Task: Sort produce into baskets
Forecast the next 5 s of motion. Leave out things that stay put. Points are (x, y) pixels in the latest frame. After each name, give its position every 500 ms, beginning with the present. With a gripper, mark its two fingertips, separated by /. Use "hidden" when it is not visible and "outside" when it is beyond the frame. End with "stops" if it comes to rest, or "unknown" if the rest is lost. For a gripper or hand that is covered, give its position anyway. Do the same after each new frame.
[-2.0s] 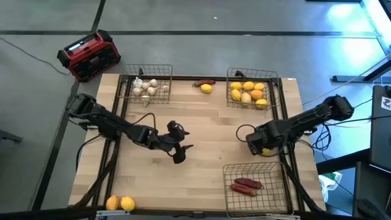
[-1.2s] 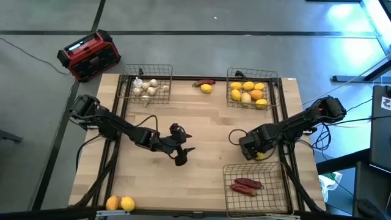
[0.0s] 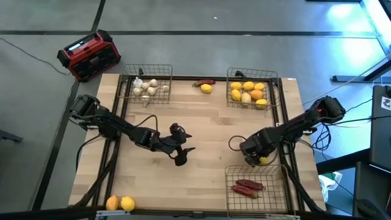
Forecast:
yellow lemon: (264, 159) hidden hidden hidden hidden (250, 83) (252, 89) (252, 90) (249, 90) stops
robot's right gripper: (257, 164)/(265, 156) (257, 159)/(261, 155) (246, 148)/(250, 142) (241, 123)/(246, 118) (246, 95)/(251, 91) (248, 89)/(253, 85) (249, 89)/(254, 87) (250, 88)/(257, 86) (250, 87)/(260, 83) (236, 89)/(244, 81) (222, 115)/(226, 103)

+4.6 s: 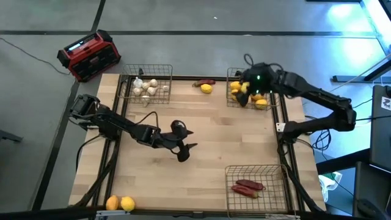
yellow lemon: (128, 204) (128, 204) (128, 204) (128, 204) hidden hidden hidden hidden hidden (152, 157) (163, 153)
robot's left gripper: (193, 133)/(197, 144) (183, 141)/(184, 154) (175, 157)/(172, 172) (163, 166)/(159, 180) (149, 179)/(141, 191) (137, 196)/(129, 208) (134, 200)/(126, 211) (132, 194)/(125, 205) (132, 192)/(128, 202) (146, 165)/(145, 176) (163, 145)/(165, 155)
robot's right gripper: (233, 93)/(240, 84) (221, 118)/(225, 106) (219, 122)/(222, 111) (218, 122)/(222, 110) (219, 121)/(223, 110) (220, 121)/(224, 110) (220, 121)/(224, 110) (220, 121)/(224, 109) (220, 120)/(224, 109) (218, 120)/(223, 108) (208, 129)/(211, 117)

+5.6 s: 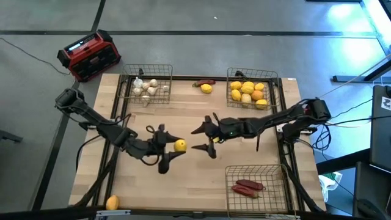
yellow lemon: (180, 145) (189, 143) (189, 143) (192, 139) (203, 124) (224, 101) (242, 89) (247, 88) (249, 91) (253, 96) (256, 101)
robot's left gripper: (184, 142)/(185, 152) (192, 138)/(194, 148) (193, 138)/(195, 149) (189, 132)/(192, 145) (182, 133)/(185, 145) stops
robot's right gripper: (192, 147)/(192, 133) (187, 153)/(185, 139) (185, 150)/(184, 141) (186, 147)/(185, 138) (198, 131)/(199, 123) (219, 105)/(223, 97) (243, 91)/(249, 86) (251, 92)/(258, 89) (252, 96)/(259, 93) (251, 97)/(260, 92) (247, 90)/(257, 83)

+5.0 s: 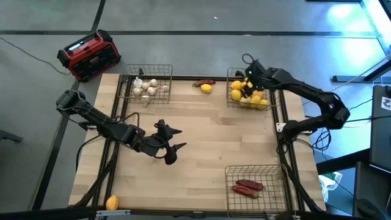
robot's right gripper: (247, 90)/(257, 83) (217, 91)/(224, 82) (202, 105)/(207, 93) (197, 106)/(201, 94) (200, 95)/(206, 85) (201, 92)/(207, 83) (205, 91)/(212, 83) (204, 95)/(211, 87) (202, 94)/(208, 86) (200, 94)/(205, 85) (201, 99)/(206, 91)

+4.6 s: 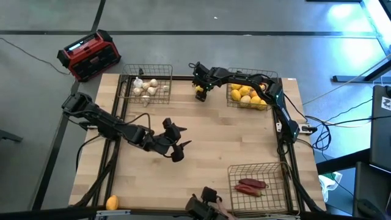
robot's left gripper: (187, 130)/(191, 141) (187, 129)/(191, 140) (187, 128)/(191, 139) (187, 128)/(191, 139) (187, 128)/(191, 139) (188, 133)/(191, 144) (188, 137)/(190, 149) (188, 136)/(191, 148) stops
robot's right gripper: (199, 94)/(204, 85) (200, 101)/(205, 93) (198, 96)/(203, 87) (194, 95)/(201, 88) (194, 95)/(199, 89) (196, 97)/(199, 92) (198, 98)/(201, 92) (217, 95)/(219, 89) (242, 88)/(247, 83) (247, 87)/(252, 83) (250, 93)/(256, 89)

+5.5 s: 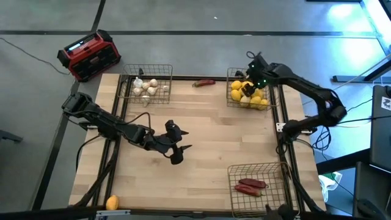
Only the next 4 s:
robot's left gripper: (189, 134)/(192, 145) (188, 142)/(187, 154) (161, 163)/(160, 176) (134, 189)/(133, 201) (114, 204)/(113, 208) (110, 207)/(110, 207) (109, 208)/(109, 208) (111, 205)/(111, 205) (123, 190)/(123, 190)
robot's right gripper: (247, 90)/(255, 85) (227, 101)/(233, 91) (221, 116)/(225, 105) stops

